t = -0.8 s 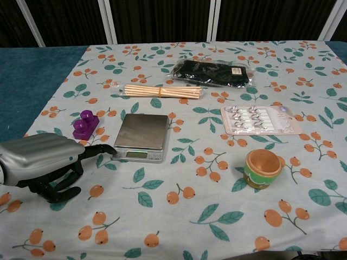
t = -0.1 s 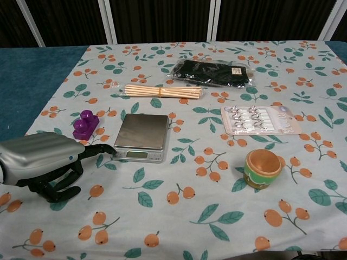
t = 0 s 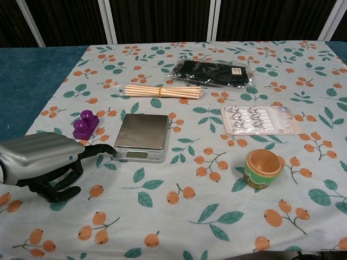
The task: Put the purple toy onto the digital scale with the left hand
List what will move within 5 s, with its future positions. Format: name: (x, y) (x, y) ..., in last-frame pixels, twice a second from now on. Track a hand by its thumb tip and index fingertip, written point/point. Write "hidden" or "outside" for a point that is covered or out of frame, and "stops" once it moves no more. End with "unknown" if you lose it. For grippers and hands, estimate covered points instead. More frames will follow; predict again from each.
left robot hand: (80, 189)/(117, 153) (80, 188)/(116, 153) (81, 188)/(117, 152) (81, 189)/(117, 152) (83, 191)/(121, 138) (81, 156)/(111, 90) (76, 127)/(106, 71) (76, 131)/(111, 86) (75, 140)/(112, 97) (76, 141)/(112, 101) (78, 137)/(112, 98)

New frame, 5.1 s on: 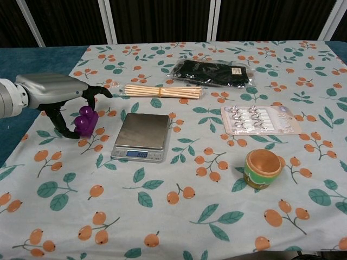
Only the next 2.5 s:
purple toy block: (86, 122) (116, 108) (138, 114) (146, 125) stops
left robot hand: (79, 136)/(112, 97) (111, 125)/(139, 80) (132, 131)/(160, 88) (138, 143)/(170, 97) (112, 113)/(146, 54) outside

